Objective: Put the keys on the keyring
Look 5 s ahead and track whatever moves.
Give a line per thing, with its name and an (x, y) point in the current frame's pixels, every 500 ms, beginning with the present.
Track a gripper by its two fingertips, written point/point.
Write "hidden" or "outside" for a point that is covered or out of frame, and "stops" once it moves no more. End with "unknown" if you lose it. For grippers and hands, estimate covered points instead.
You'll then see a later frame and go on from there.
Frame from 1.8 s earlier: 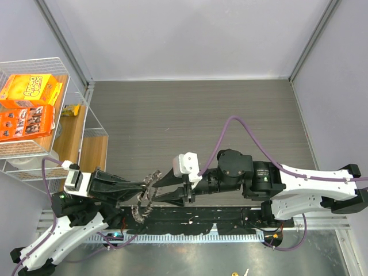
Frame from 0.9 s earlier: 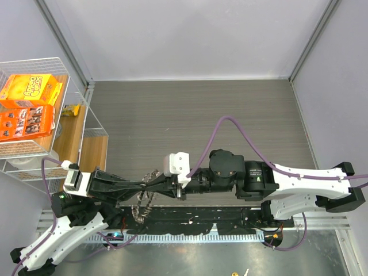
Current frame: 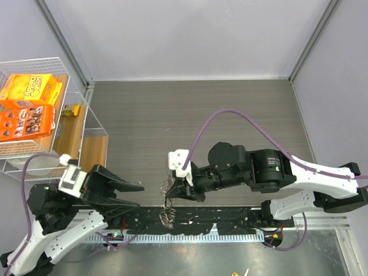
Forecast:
metal keyring holder with rings and keys: (168, 202) (172, 210) (167, 210) (159, 212) (158, 212) (156, 207) (154, 203) (152, 202) stops
robot's left gripper: (142, 189)/(139, 204) (160, 194)/(157, 204) (162, 196)/(159, 205) (161, 200)/(160, 203) (162, 200)/(162, 200) (154, 201)/(154, 201) (150, 195)/(150, 195) stops
robot's right gripper: (168, 194)/(168, 194) (173, 203)/(173, 202) (167, 202)/(167, 201) (163, 201)/(163, 200) (164, 201)/(164, 200) (174, 194)/(174, 185) (162, 206)/(161, 196) (159, 200)/(158, 192) (157, 196)/(156, 189) (156, 196)/(156, 186) (153, 196)/(153, 188)

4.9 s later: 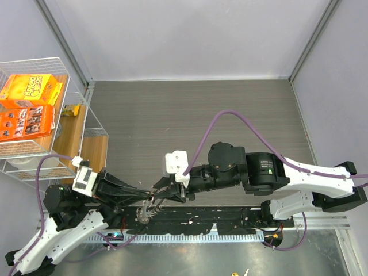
robot's right gripper: (154, 196)/(153, 187) (152, 194)/(152, 192) (154, 195)/(154, 192) (155, 196)/(154, 193) (153, 195)/(153, 194) (152, 197)/(152, 196) (151, 198)/(151, 197) (158, 195)/(158, 195) (162, 198)/(162, 185) (164, 199)/(163, 184) (161, 200)/(160, 182)

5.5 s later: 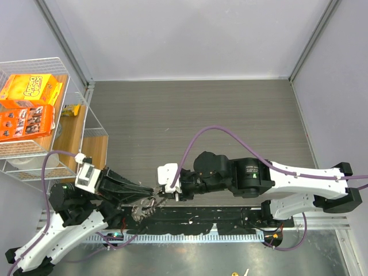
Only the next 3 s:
metal keyring holder with rings and keys: (150, 204) (155, 190) (165, 175) (173, 145) hidden hidden (195, 154)
robot's left gripper: (151, 191)/(151, 191) (153, 179)/(152, 184) (153, 172)/(154, 179) (153, 169)/(155, 175) (155, 169)/(157, 174) stops
robot's right gripper: (160, 195)/(160, 187) (170, 184)/(171, 177) (177, 167)/(179, 161) (189, 144)/(193, 139) (194, 138)/(198, 134) (186, 148)/(189, 144) (184, 145)/(198, 133)

